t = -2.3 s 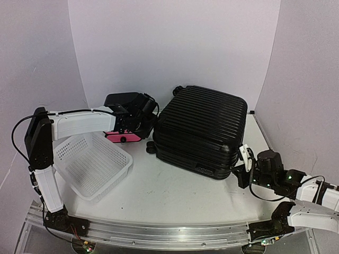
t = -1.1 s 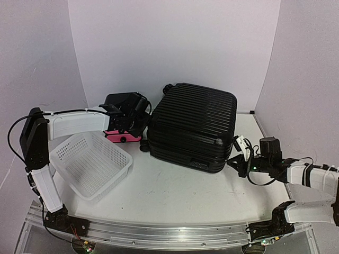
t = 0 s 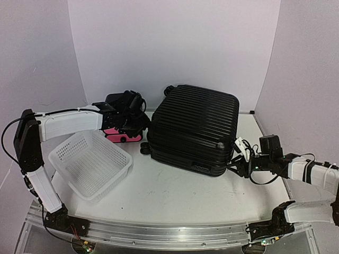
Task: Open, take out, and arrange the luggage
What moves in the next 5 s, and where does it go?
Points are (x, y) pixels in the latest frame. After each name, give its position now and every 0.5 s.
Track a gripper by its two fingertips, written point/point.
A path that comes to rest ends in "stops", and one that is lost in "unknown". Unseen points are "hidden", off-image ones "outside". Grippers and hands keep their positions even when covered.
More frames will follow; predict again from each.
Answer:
black ribbed suitcase: (193, 129) (193, 129) (194, 130) (193, 131) (191, 131) (191, 131) (191, 129) (197, 128) (203, 135) (206, 142) (206, 142)
robot's left gripper: (141, 130)/(148, 123) (141, 130)/(148, 123) (141, 130)/(148, 123) (140, 131)/(147, 125) (138, 131)/(146, 124) (138, 131)/(146, 125) (138, 129)/(146, 123) (142, 127)/(156, 128) (145, 116)/(164, 122) (153, 141)/(175, 146) (164, 156)/(187, 167)
robot's right gripper: (227, 167)/(232, 161) (227, 167)/(229, 164) (229, 167)/(229, 166) (237, 161)/(239, 160) (237, 147)/(238, 147) (239, 126)/(239, 125) (230, 110)/(231, 110) (242, 117)/(243, 116) (255, 141)/(256, 141) (257, 162)/(258, 162) (258, 162)/(259, 162)

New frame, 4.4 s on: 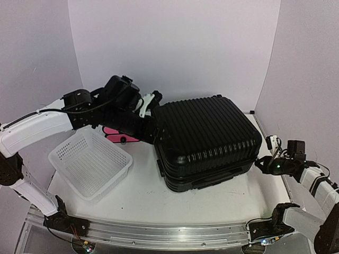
black ribbed suitcase: (206, 142) (206, 142) (206, 141) (205, 138) (205, 136) (205, 136) (206, 136) (206, 136) (203, 135) (198, 134) (196, 133)
robot's left gripper: (151, 132)/(172, 138) (164, 157)/(187, 167) (162, 158)/(183, 165) (141, 142)/(163, 148) (194, 165)/(210, 185) (219, 176)/(221, 198) (220, 172)/(220, 189) (219, 173)/(219, 181) (214, 173)/(215, 176) (204, 172)/(205, 175) (202, 169)/(202, 172)
robot's right gripper: (256, 162)/(258, 162) (258, 162)/(259, 162) (259, 161)/(260, 161) (263, 155)/(264, 154) (254, 159)/(255, 159) (253, 163)/(254, 163) (253, 164)/(254, 165) (252, 163)/(259, 164) (250, 160)/(257, 160) (243, 158)/(246, 159) (239, 159)/(242, 161)

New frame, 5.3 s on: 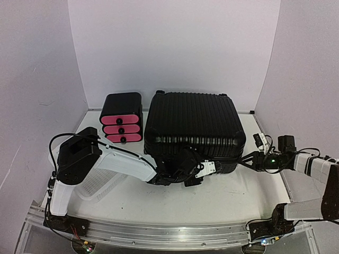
black ribbed suitcase: (194, 132) (193, 131) (193, 131) (192, 131) (192, 131) (191, 131) (190, 131) (190, 131) (190, 131) (189, 131) (187, 131)
robot's left gripper: (201, 169)/(202, 172) (200, 169)/(201, 171) (200, 168)/(200, 171) (200, 168)/(200, 170) (199, 168)/(200, 170) (199, 167)/(199, 169) (198, 167)/(199, 169) (198, 167)/(198, 169) (197, 167)/(198, 169) (195, 167)/(196, 169) (191, 167)/(192, 169)
robot's right gripper: (239, 161)/(242, 163) (234, 161)/(237, 163) (235, 161)/(237, 162) (236, 160)/(237, 161) (233, 161)/(236, 162) (231, 161)/(235, 161) (235, 160)/(236, 159) (236, 161)/(238, 160) (239, 158)/(240, 157) (240, 156)/(243, 155) (239, 158)/(244, 154)

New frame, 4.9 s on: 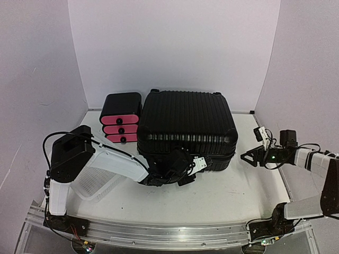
robot's right gripper: (241, 156)/(247, 153) (236, 159)/(239, 154) (232, 159)/(233, 153) (232, 159)/(232, 157) (228, 160)/(230, 159) (228, 156)/(229, 156) (231, 154)/(232, 154) (234, 146)/(234, 146) (228, 129)/(228, 129) (221, 114)/(221, 114) (214, 110)/(214, 110)

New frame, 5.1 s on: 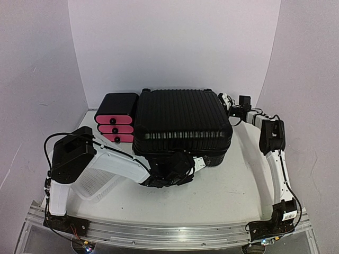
black ribbed suitcase: (182, 129) (181, 129) (181, 129) (181, 129) (184, 129) (200, 128) (214, 128) (213, 129) (212, 131) (209, 135) (209, 139)
robot's left gripper: (188, 166)/(189, 168) (184, 165)/(189, 179) (156, 124)/(171, 136) (125, 126)/(140, 120) (138, 125)/(151, 121) (165, 125)/(180, 123) (161, 129)/(177, 133) (159, 143)/(173, 142) (170, 119)/(183, 114) (174, 110)/(184, 105) (151, 101)/(167, 101)
robot's right gripper: (214, 111)/(215, 109) (238, 122)/(251, 122) (239, 126)/(250, 140) (224, 106)/(231, 123) (223, 119)/(231, 135) (233, 139)/(240, 156) (258, 130)/(274, 141) (252, 104)/(267, 115) (247, 115)/(257, 128) (238, 142)/(249, 155) (256, 130)/(274, 137)

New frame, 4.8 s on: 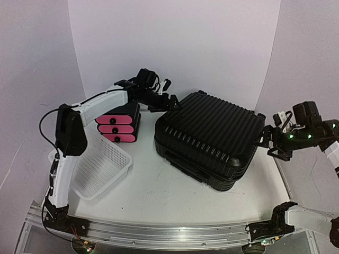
black ribbed suitcase: (209, 139) (209, 139) (209, 139) (219, 139) (229, 139) (234, 141) stops
robot's left gripper: (166, 109)/(181, 108) (155, 129)/(170, 128) (171, 150)/(186, 151) (170, 142)/(184, 144) (178, 133)/(192, 133) (168, 135)/(182, 132) (191, 149)/(200, 142) (190, 145)/(198, 139) (189, 144)/(192, 142) (185, 147)/(188, 145) (181, 146)/(190, 142)
robot's right gripper: (252, 142)/(268, 153) (248, 99)/(265, 106) (237, 101)/(250, 111) (249, 114)/(260, 125) (262, 129)/(276, 142) (271, 136)/(289, 145) (253, 144)/(273, 142) (238, 152)/(257, 138) (239, 146)/(259, 133) stops

